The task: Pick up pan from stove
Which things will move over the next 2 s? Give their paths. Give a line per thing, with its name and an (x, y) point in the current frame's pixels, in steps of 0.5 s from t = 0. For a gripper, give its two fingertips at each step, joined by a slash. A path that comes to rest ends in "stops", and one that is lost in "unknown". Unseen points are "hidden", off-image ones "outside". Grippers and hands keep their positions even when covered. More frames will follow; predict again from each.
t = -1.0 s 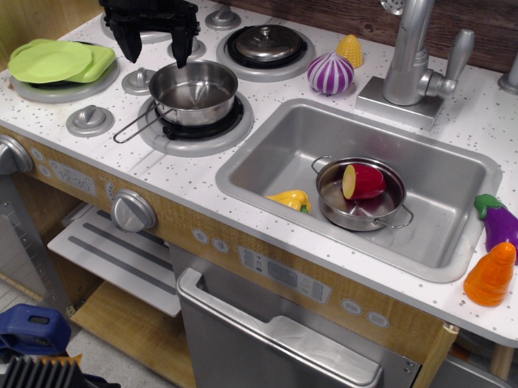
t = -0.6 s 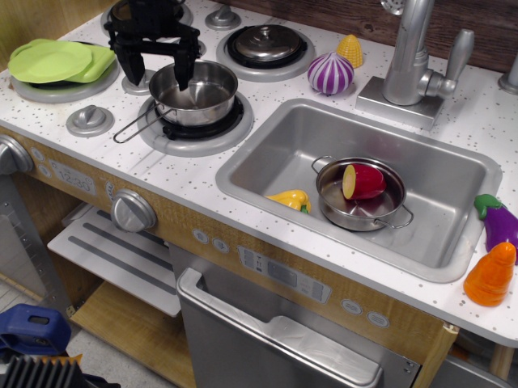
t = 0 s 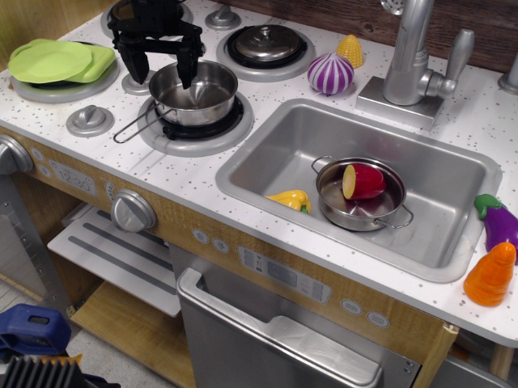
small steel pan with wire handle: (192, 94) (195, 94) (196, 86) (194, 74) (197, 64)
black robot gripper: (141, 84)/(186, 89) (148, 95)/(168, 97) (151, 78)/(159, 80) (152, 59)/(160, 60) (159, 44)/(167, 45)

